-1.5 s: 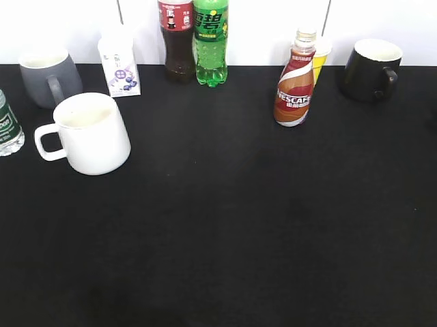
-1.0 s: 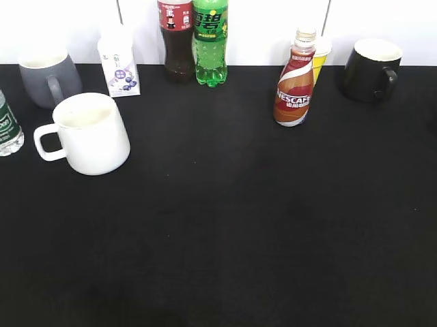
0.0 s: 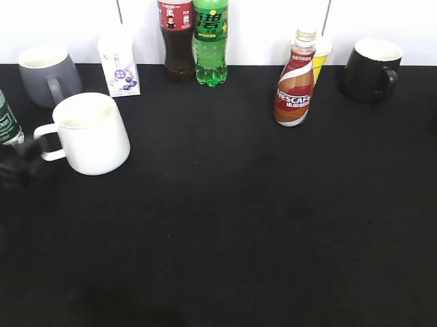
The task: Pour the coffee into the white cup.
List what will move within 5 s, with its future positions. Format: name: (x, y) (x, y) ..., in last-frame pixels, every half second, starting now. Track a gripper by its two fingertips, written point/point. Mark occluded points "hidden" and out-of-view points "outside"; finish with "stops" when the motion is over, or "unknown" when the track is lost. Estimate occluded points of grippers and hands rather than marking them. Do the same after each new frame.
white mug: (88, 134) (102, 132) (116, 130) (123, 120) (122, 117) (122, 117) (122, 117) (122, 117) (210, 106) (249, 100) (253, 109)
Nescafe coffee bottle: (296, 82) (296, 82) (296, 82) (296, 82) (296, 82) (296, 82) (294, 81) (292, 78) (297, 11) (304, 1) (306, 4)
robot's left gripper: (0, 145)/(39, 144) (36, 138)/(60, 136) (82, 122)/(87, 123) (101, 87)/(105, 88) (101, 86)/(105, 88) (100, 85)/(103, 87) (100, 85)/(103, 87) (100, 86)/(104, 87) (193, 69)/(197, 71) (230, 62)/(234, 64) (234, 68)/(238, 71)
robot's right gripper: outside outside outside outside outside (340, 114)/(373, 105) (281, 100)/(306, 89) (267, 96)/(288, 86) (265, 25)/outside (279, 16)/outside (282, 17)/outside

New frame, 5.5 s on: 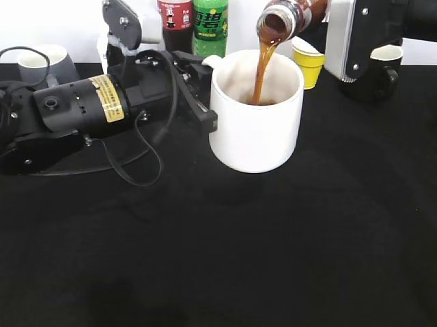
white mug: (253, 110) (253, 112) (253, 115) (241, 104) (155, 93) (105, 116) (112, 119) stops
Nescafe coffee bottle: (307, 5) (307, 9) (307, 4) (311, 0) (315, 0) (317, 0) (317, 0) (329, 9) (350, 94) (350, 106) (350, 108)
robot's left gripper: (234, 68)/(238, 71) (234, 70)/(238, 72) (235, 73)/(238, 75) (224, 67)/(227, 69) (138, 64)/(141, 65) (75, 102)/(79, 102) (78, 106)/(89, 106) (43, 117)/(57, 117) (53, 98)/(67, 100) (57, 101)/(71, 104) (45, 135)/(60, 136)
robot's right gripper: (284, 16)/outside (287, 16)/outside (292, 1)/outside outside outside outside outside (305, 15)/(335, 6) (323, 114)/(353, 109) (326, 132)/(359, 126) (349, 168)/(387, 161)

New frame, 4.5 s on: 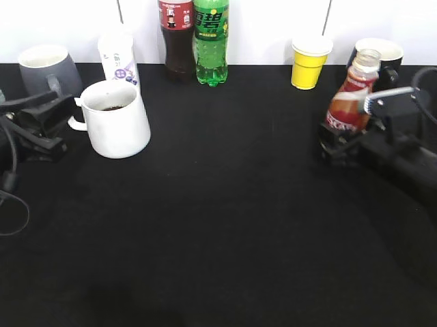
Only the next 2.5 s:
robot's left gripper: (56, 100)/(70, 103) (47, 131)/(61, 132) outside outside stops
robot's right gripper: (325, 131)/(358, 124) (347, 166)/(384, 159) outside outside stops

